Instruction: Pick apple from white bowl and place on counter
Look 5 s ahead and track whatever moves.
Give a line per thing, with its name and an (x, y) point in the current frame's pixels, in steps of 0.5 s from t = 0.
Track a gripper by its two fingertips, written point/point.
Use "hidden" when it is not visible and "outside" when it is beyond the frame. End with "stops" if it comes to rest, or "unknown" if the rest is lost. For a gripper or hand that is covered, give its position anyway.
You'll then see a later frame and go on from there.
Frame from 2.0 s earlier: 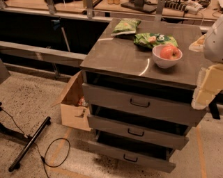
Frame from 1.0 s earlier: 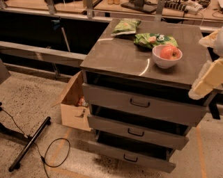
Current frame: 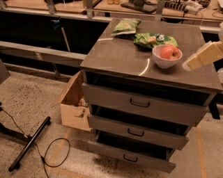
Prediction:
robot gripper: (185, 66)/(208, 44) (182, 62)/(198, 46) (176, 56)/(187, 44) (171, 52)/(179, 42) (164, 51)/(172, 41) (158, 50)/(167, 39) (158, 48)/(165, 38) (163, 45)/(166, 40) (161, 48)/(167, 40) (157, 53)/(166, 41) (159, 52)/(166, 41)

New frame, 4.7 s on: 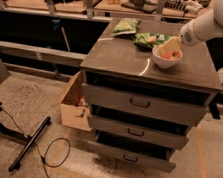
red apple: (170, 54) (170, 54) (170, 54) (170, 54) (170, 54) (170, 54) (170, 54) (171, 55) (171, 56) (171, 54) (168, 47)
robot gripper: (157, 53)/(166, 41) (160, 51)/(166, 42) (161, 51)/(167, 42) (161, 52)/(167, 43) (162, 53)/(168, 44) (162, 55)/(168, 44) (163, 56)/(168, 45) (162, 57)/(168, 45) (162, 58)/(168, 46) (161, 56)/(167, 44) (158, 49)/(164, 38)

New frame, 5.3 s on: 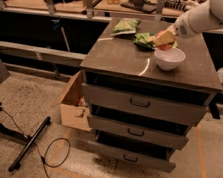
red apple: (165, 40) (157, 34) (148, 36) (141, 42) (134, 47) (130, 50) (129, 53) (127, 52) (125, 52) (129, 57) (129, 56)
robot gripper: (155, 42)/(162, 33) (147, 36)/(153, 27) (139, 37)/(146, 28) (131, 43)/(139, 34) (125, 49)/(132, 40) (121, 53)/(128, 43) (119, 55)/(126, 46) (117, 60)/(128, 44) (115, 65)/(130, 42) (118, 66)/(134, 43) (122, 65)/(138, 42)

